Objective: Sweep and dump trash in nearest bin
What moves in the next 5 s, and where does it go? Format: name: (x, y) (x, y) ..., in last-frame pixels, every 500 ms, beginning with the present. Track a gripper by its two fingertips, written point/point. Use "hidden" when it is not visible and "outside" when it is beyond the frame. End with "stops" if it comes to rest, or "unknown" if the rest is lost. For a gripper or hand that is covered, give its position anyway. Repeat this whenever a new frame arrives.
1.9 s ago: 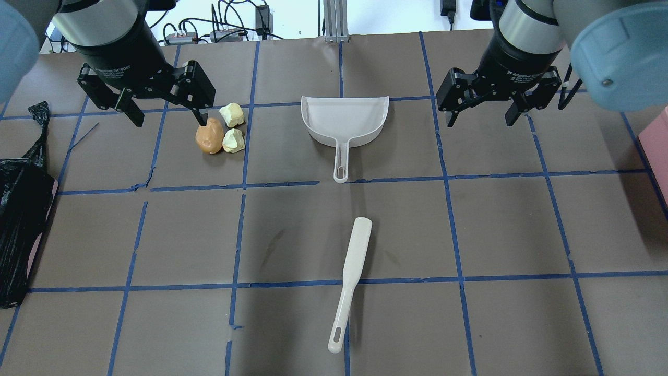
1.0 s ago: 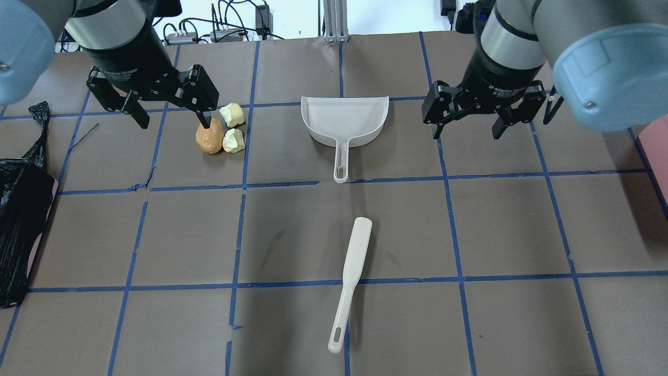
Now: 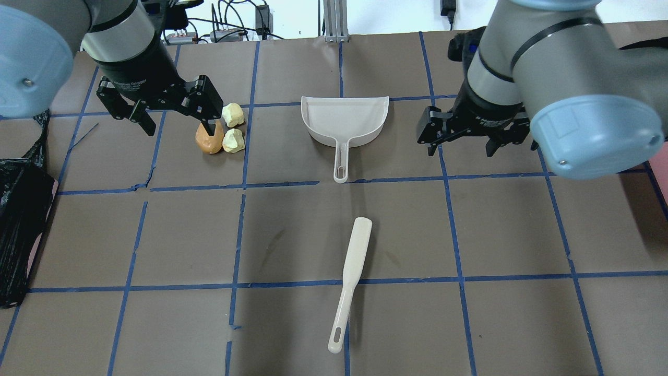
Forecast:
white dustpan: (344, 124) (344, 124) (344, 124) (344, 124) (344, 124) (344, 124) (343, 120) (340, 110) (337, 101) (289, 96) (228, 100)
robot's left gripper: (158, 133)/(212, 132) (188, 139)/(237, 137) (228, 136)/(274, 135) (287, 144)/(328, 143) (311, 161)/(350, 158) (324, 170)/(362, 167) (333, 169)/(359, 167) (340, 167)/(352, 166) (320, 146)/(333, 146) (253, 135)/(265, 138) (172, 135)/(183, 142)
robot's right gripper: (431, 152)/(485, 153) (470, 126)/(524, 126) (474, 117)/(529, 115) (475, 117)/(530, 115) (483, 116)/(538, 114) (495, 113)/(550, 111) (495, 113)/(550, 111) (494, 113)/(549, 111) (492, 118)/(547, 116) stops

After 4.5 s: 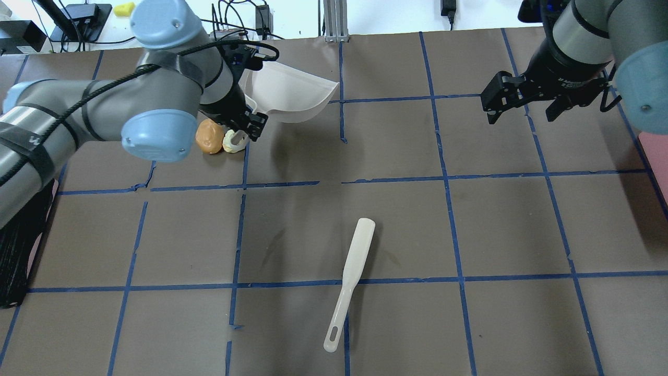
white dustpan: (284, 95) (222, 101) (164, 112) (151, 122) (146, 130) (151, 135) (155, 139) (160, 141) stops
robot's left gripper: (246, 135)/(258, 139) (164, 135)/(174, 142) (93, 137)/(99, 146) (68, 131)/(70, 141) (71, 136)/(71, 146) (81, 140)/(80, 150) (87, 138)/(86, 148) (94, 144)/(93, 154) (97, 145)/(96, 155) stops
robot's right gripper: (492, 118)/(547, 116) (492, 119)/(546, 117) (488, 121)/(543, 119) (427, 139)/(481, 142) (377, 187)/(428, 198) (355, 234)/(400, 253) (341, 271)/(380, 296) (334, 293)/(370, 319) (330, 304)/(366, 330) (327, 307)/(361, 333) (326, 311)/(361, 335)

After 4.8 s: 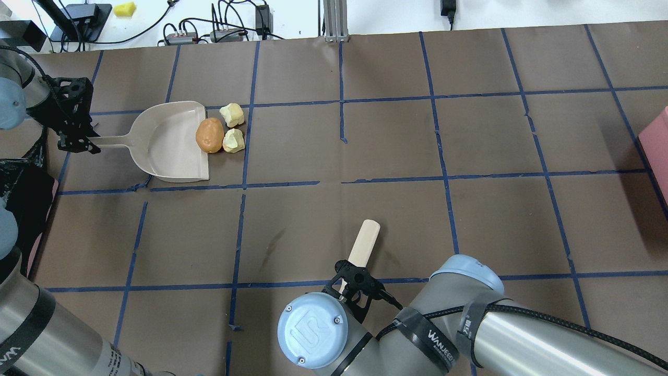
white hand brush: (351, 280) (351, 280) (351, 280) (351, 280) (348, 277) (345, 273) (329, 255) (300, 221) (270, 188) hidden (264, 113)
robot's right gripper: (327, 310)/(362, 335) (326, 312)/(359, 335) (325, 311)/(355, 331) (325, 308)/(347, 322) (330, 310)/(342, 317) (331, 308)/(342, 314) (307, 287)/(318, 292) (287, 249)/(300, 251) (271, 211)/(283, 209) (256, 181)/(267, 179) (265, 160)/(276, 157)

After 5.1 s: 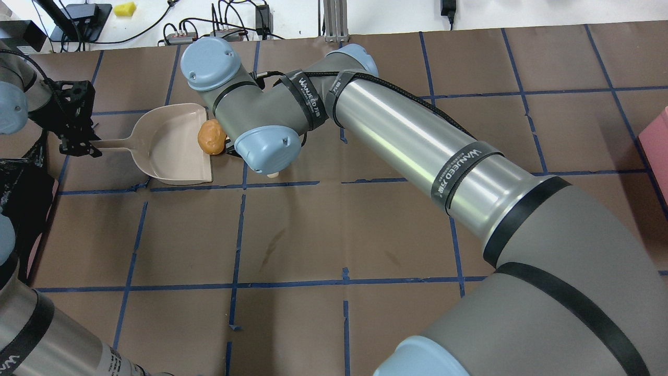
white dustpan: (168, 145) (170, 145) (170, 145) (171, 145) (173, 146) (174, 146) (179, 145) (182, 143) (167, 131) (121, 125) (74, 151)
white hand brush: (264, 113) (262, 101) (254, 110) (236, 121) (211, 133) (186, 144) (187, 130) (242, 109) (283, 127) (323, 202) (334, 223)
brown potato-like lump: (212, 137) (214, 138) (214, 138) hidden hidden hidden hidden (171, 145) (154, 137) (109, 138) hidden
yellow-orange bread chunk: hidden hidden hidden hidden hidden hidden hidden (194, 133) (175, 120) (126, 115) hidden
pale yellow bread chunk: hidden (236, 141) hidden hidden hidden hidden hidden (201, 164) (186, 150) (142, 141) hidden
robot's left gripper: (102, 148)/(101, 158) (105, 147)/(103, 157) (104, 147)/(103, 157) (103, 146)/(102, 156) (103, 145)/(102, 155) (105, 148)/(104, 157) (113, 151)/(112, 160) (119, 151)/(118, 161) (103, 151)/(103, 161) (63, 161)/(64, 170) outside
robot's right gripper: (266, 157)/(277, 154) (265, 145)/(275, 142) (257, 153)/(268, 150) (241, 170)/(251, 167) (208, 191)/(219, 189) (177, 191)/(189, 192) (188, 172)/(200, 172) (247, 147)/(258, 146) (285, 172)/(298, 171) (322, 240)/(336, 240) (341, 274)/(355, 273)

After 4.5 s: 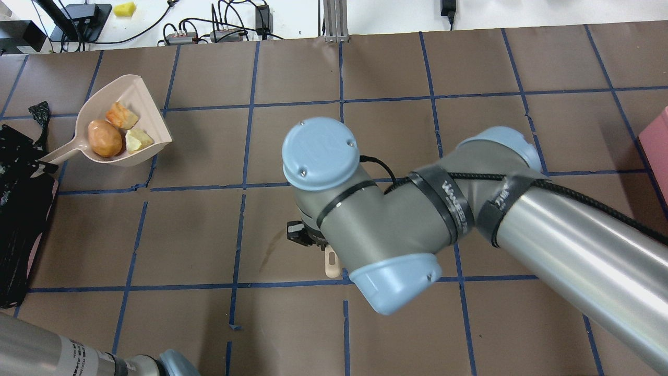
white dustpan: (117, 124) (70, 154) (23, 184) hidden hidden hidden hidden hidden hidden (0, 151) (34, 133)
white hand brush: (327, 209) (334, 224) (342, 239) (346, 249) (349, 259) (350, 264) (347, 265) (345, 267) (349, 266) (355, 264) (358, 263)
robot's left gripper: (57, 163)/(58, 172) outside outside outside outside outside outside outside outside outside outside
robot's right gripper: (325, 246)/(339, 245) (342, 274)/(355, 274) (342, 280)/(355, 279) (343, 283)/(356, 283) (347, 295)/(361, 295) (348, 298)/(361, 297) (344, 300)/(357, 300) (343, 302)/(356, 301) (343, 302)/(357, 301) (329, 297)/(371, 294) (333, 258)/(380, 255)

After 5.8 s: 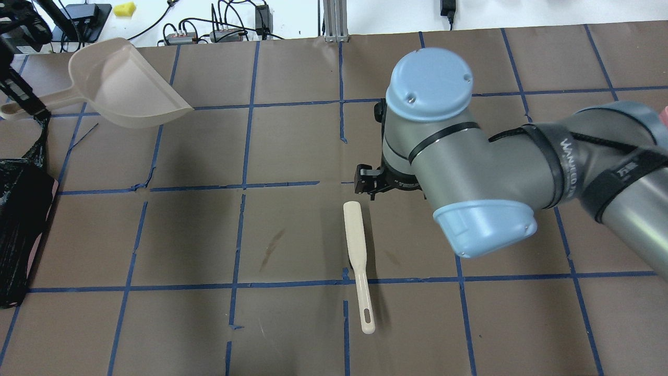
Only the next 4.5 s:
white dustpan: (118, 88) (195, 90) (262, 91) (308, 97) (333, 107) (339, 118) (345, 122) stops
robot's left gripper: (35, 109)/(44, 119) (139, 118)/(151, 125) (223, 125)/(235, 129) (280, 131)/(292, 133) (318, 146)/(331, 146) (330, 160)/(343, 160) (335, 168)/(349, 168) (316, 153)/(353, 152) (262, 133)/(303, 129) (182, 129)/(229, 127)
robot's right gripper: (373, 197)/(422, 196) (399, 158)/(452, 158) (433, 118)/(490, 119) (456, 108)/(514, 108) (458, 110)/(515, 109) (458, 120)/(516, 119) stops

